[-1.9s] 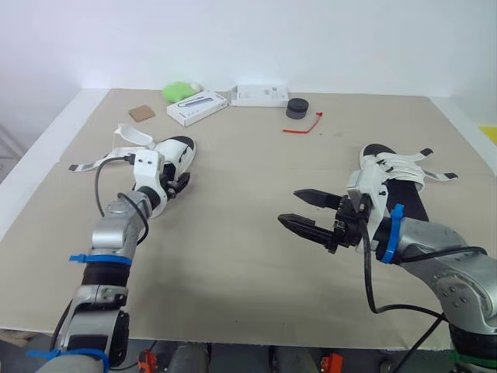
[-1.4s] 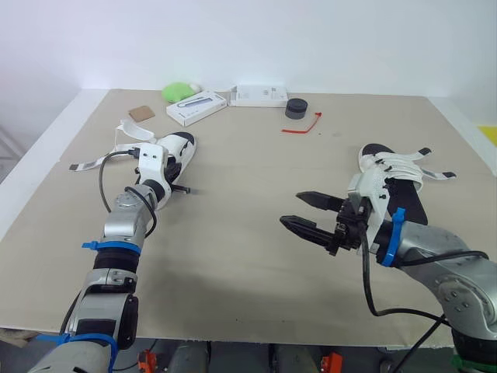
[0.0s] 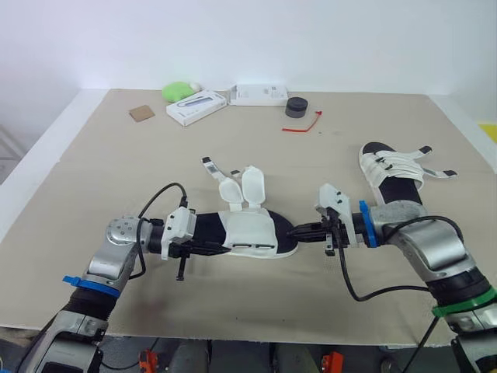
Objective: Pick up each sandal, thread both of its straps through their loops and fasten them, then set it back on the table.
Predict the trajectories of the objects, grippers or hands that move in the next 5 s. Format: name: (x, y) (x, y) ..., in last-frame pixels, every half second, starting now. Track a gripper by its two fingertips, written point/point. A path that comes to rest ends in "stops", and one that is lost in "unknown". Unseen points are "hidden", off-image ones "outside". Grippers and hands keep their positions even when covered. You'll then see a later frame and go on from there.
white and black strapped sandal: (235, 232) (237, 231) (247, 228) (248, 230) (247, 231) (244, 231) (243, 232) stops
left gripper: (229, 246)/(231, 249) (231, 246)/(234, 249) (241, 242)/(244, 246) (244, 245)/(247, 248) (235, 242)/(241, 254) (219, 237)/(230, 262) (211, 207)/(216, 211) (213, 193)/(222, 181) (219, 186)/(229, 171) (223, 178)/(228, 170) (239, 194)/(241, 193)
right gripper: (287, 232)/(286, 235) (263, 231)/(262, 235) (274, 228)/(273, 232) (275, 229)/(274, 233) (274, 230)/(274, 234) (272, 231)/(271, 235) (271, 231)/(270, 235) stops

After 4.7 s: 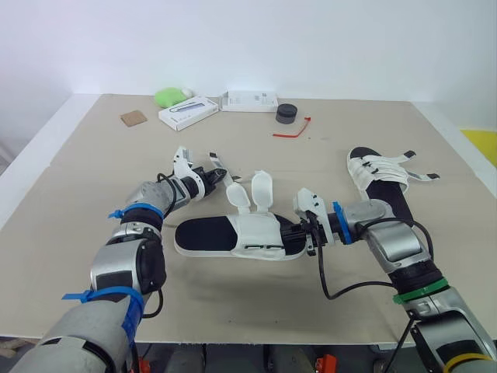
left gripper: (224, 174)/(227, 171) (248, 207)/(251, 208) (246, 246)/(250, 257) (229, 275)/(232, 298) (232, 288)/(240, 304) (246, 288)/(248, 287) (245, 269)/(247, 268) (244, 220)/(246, 219) (245, 217)/(247, 216) (245, 225)/(248, 224) (247, 235)/(249, 233)

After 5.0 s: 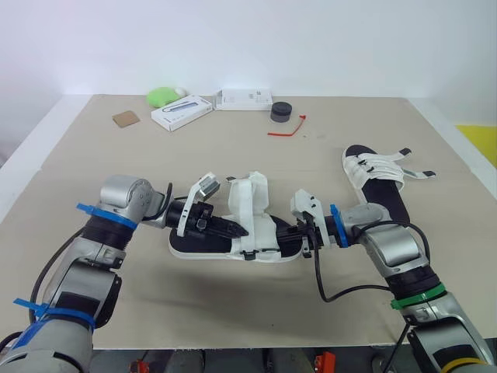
left gripper: (247, 235)/(249, 233) (247, 257)/(249, 256) (244, 259)/(246, 260) (242, 262)/(245, 272) (240, 264)/(245, 284) (247, 267)/(251, 276) (243, 278)/(246, 281) (248, 252)/(251, 252) (262, 196)/(265, 194) (262, 200)/(264, 197) (243, 186)/(252, 170)

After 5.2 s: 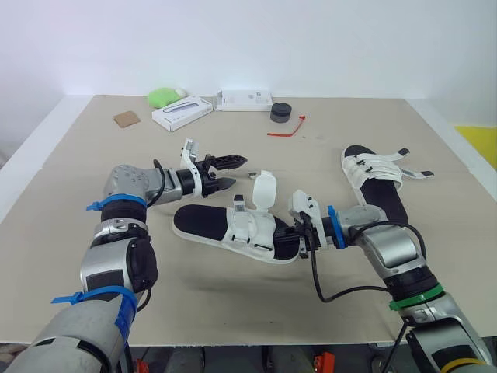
left gripper: (236, 180)/(248, 159) (266, 182)/(276, 161) (270, 174)/(277, 161) (274, 167)/(278, 161) (278, 173)/(281, 170) (267, 233)/(280, 213) (260, 273)/(276, 249) (263, 279)/(272, 268) (266, 279)/(269, 278) (267, 253)/(270, 251) (268, 226)/(271, 225)

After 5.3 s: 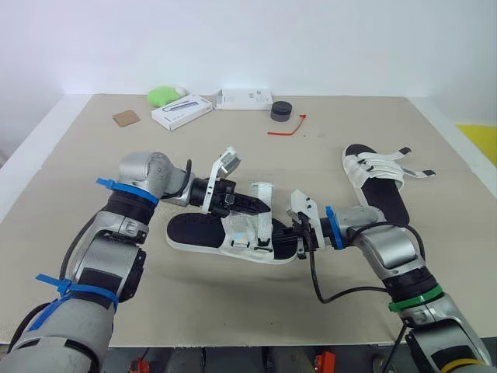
left gripper: (269, 211)/(271, 209) (269, 213)/(271, 211) (270, 211)/(272, 209) (269, 217)/(272, 216) (264, 220)/(267, 218) (257, 229)/(259, 228) (254, 235)/(257, 234) (255, 237)/(258, 236) (262, 235)/(265, 234) (261, 237)/(264, 236) (259, 238)/(262, 237)

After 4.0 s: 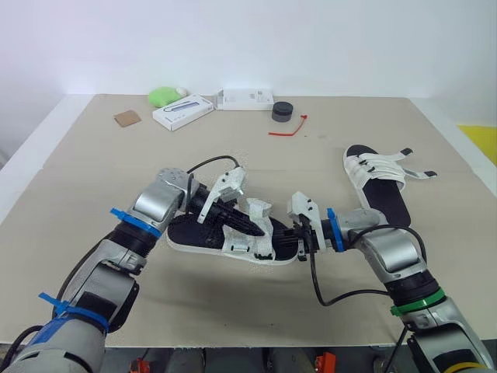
left gripper: (262, 235)/(265, 234) (261, 237)/(264, 236) (259, 238)/(262, 237) (259, 238)/(262, 236) (259, 236)/(262, 235) (271, 240)/(273, 239) (262, 249)/(264, 248) (253, 247)/(246, 261) (244, 245)/(228, 274) (246, 252)/(233, 279) (256, 265)/(252, 278)

